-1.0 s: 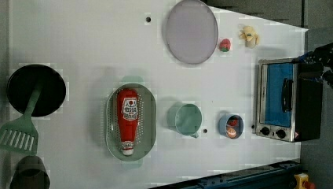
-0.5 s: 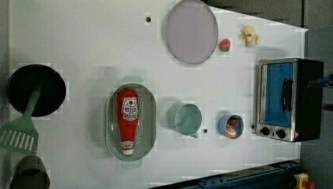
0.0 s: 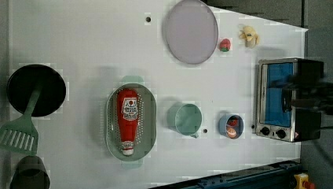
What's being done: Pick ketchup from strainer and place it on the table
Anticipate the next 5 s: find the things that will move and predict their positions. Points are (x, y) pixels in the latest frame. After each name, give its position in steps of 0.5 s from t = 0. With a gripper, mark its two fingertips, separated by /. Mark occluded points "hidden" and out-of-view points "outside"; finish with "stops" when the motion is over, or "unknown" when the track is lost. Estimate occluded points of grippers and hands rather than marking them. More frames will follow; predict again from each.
red ketchup bottle: (127, 119) (127, 119) (127, 119) (127, 119) (128, 119) (133, 120) (138, 120) (146, 118) (178, 99) (241, 72) (264, 75)
robot gripper: (270, 85)/(290, 103) (194, 112)/(202, 111) (136, 124)/(144, 128) (124, 118)/(135, 122) (122, 121)/(136, 122) (125, 118)/(138, 119) (128, 114)/(140, 116) (135, 108)/(145, 110) (167, 87)/(176, 88) (231, 63)/(241, 61) (256, 65)/(267, 61)

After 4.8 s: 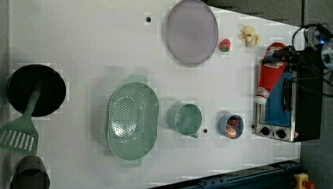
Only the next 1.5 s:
red ketchup bottle: (271, 71) (254, 80) (236, 89) (221, 97)
robot gripper: (263, 61)/(274, 56) (245, 71)/(256, 68) (228, 81)/(238, 80) (213, 90)/(222, 90)

